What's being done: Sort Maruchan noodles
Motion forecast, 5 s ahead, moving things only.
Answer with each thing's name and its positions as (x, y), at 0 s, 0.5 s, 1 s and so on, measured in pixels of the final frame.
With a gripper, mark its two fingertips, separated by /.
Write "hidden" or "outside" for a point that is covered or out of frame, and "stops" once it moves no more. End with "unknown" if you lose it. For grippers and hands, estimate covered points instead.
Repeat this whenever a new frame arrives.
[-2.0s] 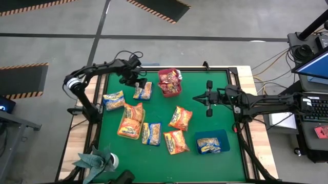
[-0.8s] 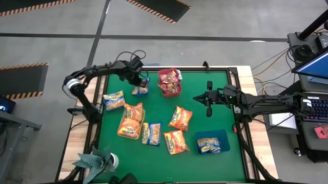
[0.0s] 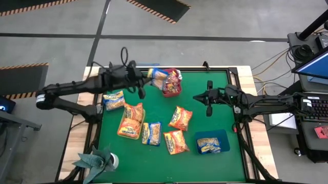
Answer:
blue noodle packet: (158, 79) (174, 94) (176, 88) (175, 88) (175, 88) (177, 91) (188, 103) (204, 125) hidden hidden hidden
robot's left gripper: (153, 77)/(153, 77) (170, 92)/(170, 92) (172, 87)/(172, 87) (172, 87)/(172, 87) (173, 89)/(174, 90) (168, 88)/(169, 92) (154, 87)/(156, 95) (152, 88)/(155, 97) stops
robot's right gripper: (193, 98)/(193, 98) (193, 100)/(192, 97) (189, 97)/(190, 89) (178, 94)/(180, 85) (174, 91)/(175, 87) (178, 90)/(178, 89) (188, 104)/(188, 103) (212, 130)/(212, 130) (212, 135)/(212, 134) (211, 136)/(210, 134) (213, 137)/(210, 131)

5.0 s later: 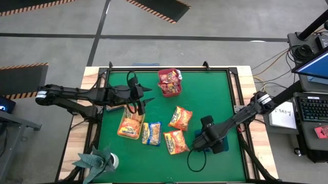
robot's left gripper: (152, 90)/(154, 98) (143, 86)/(147, 92) (138, 91)/(141, 96) (145, 95)/(147, 100) (145, 99)/(147, 105) (146, 100)/(148, 106) (146, 101)/(148, 107) (146, 102)/(148, 108) (157, 107)/(158, 113) (170, 119)/(170, 120) (169, 124)/(169, 124)
robot's right gripper: (213, 137)/(210, 131) (209, 129)/(208, 122) (197, 115)/(198, 108) (192, 109)/(195, 105) (189, 112)/(193, 108) (179, 117)/(182, 113) (178, 116)/(179, 114) (177, 111)/(177, 111) (182, 109)/(183, 107) (186, 113)/(191, 109) (181, 115)/(185, 111)

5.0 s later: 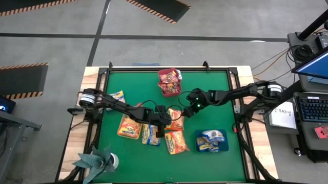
orange noodle packet: (175, 119) (174, 119) (173, 116) (172, 112) (156, 106) (140, 108) (132, 112) (130, 114) (129, 114) (130, 113) (131, 111)
robot's left gripper: (169, 124)/(169, 124) (169, 124)/(169, 124) (170, 124)/(170, 124) (163, 114)/(163, 114) (149, 105)/(149, 105) (133, 98)/(133, 98) (128, 97)/(128, 97) stops
robot's right gripper: (181, 115)/(185, 111) (174, 119)/(177, 116) (174, 118)/(175, 117) (172, 112)/(172, 111) (159, 106)/(159, 104) (140, 108)/(140, 106) (133, 112)/(133, 110) (132, 119)/(132, 117) (132, 118)/(133, 115) (130, 116)/(131, 115) (133, 115)/(133, 115)

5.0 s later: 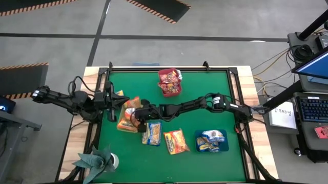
robot's left gripper: (129, 98)/(129, 98) (129, 98)/(129, 98) (129, 98)/(129, 98) (129, 98)/(129, 98) (130, 99)/(130, 99) (138, 103)/(138, 103) (149, 116)/(149, 116) (146, 134)/(146, 134) (144, 141)/(144, 141) (144, 141)/(144, 141) (147, 139)/(147, 139)
robot's right gripper: (133, 115)/(133, 115) (132, 109)/(132, 108) (131, 109)/(131, 109) (131, 110)/(133, 106) (136, 109)/(138, 101) (152, 117)/(153, 110) (166, 123)/(167, 116) (168, 125)/(170, 119) (166, 126)/(169, 120) (161, 124)/(164, 119) (161, 125)/(163, 119)

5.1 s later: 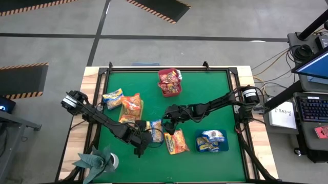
blue noodle packet: (154, 131) (154, 131) (153, 132) (153, 132) (152, 132) (160, 132) (181, 137) (202, 142) (207, 142) stops
robot's left gripper: (148, 139)/(148, 139) (146, 138)/(146, 138) (147, 137)/(147, 137) (147, 138)/(147, 138) (146, 138)/(146, 138) (147, 135)/(147, 135) (150, 125)/(150, 125) (151, 115)/(151, 115) (152, 108)/(152, 108) stops
robot's right gripper: (161, 125)/(162, 119) (159, 123)/(163, 116) (156, 130)/(159, 123) (151, 133)/(152, 128) (152, 131)/(152, 130) (157, 126)/(157, 125) (175, 123)/(175, 121) (205, 139)/(205, 138) (205, 137)/(206, 136) (203, 139)/(204, 138) (201, 139)/(202, 138)

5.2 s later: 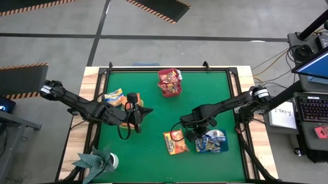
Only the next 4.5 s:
robot's right gripper: (200, 138)/(201, 137) (197, 138)/(201, 136) (201, 137)/(204, 135) (204, 143)/(204, 143) (201, 144)/(201, 144) (200, 143)/(200, 143) (202, 136)/(202, 136) (197, 132)/(197, 132) (177, 138)/(177, 138) (176, 137)/(176, 137)

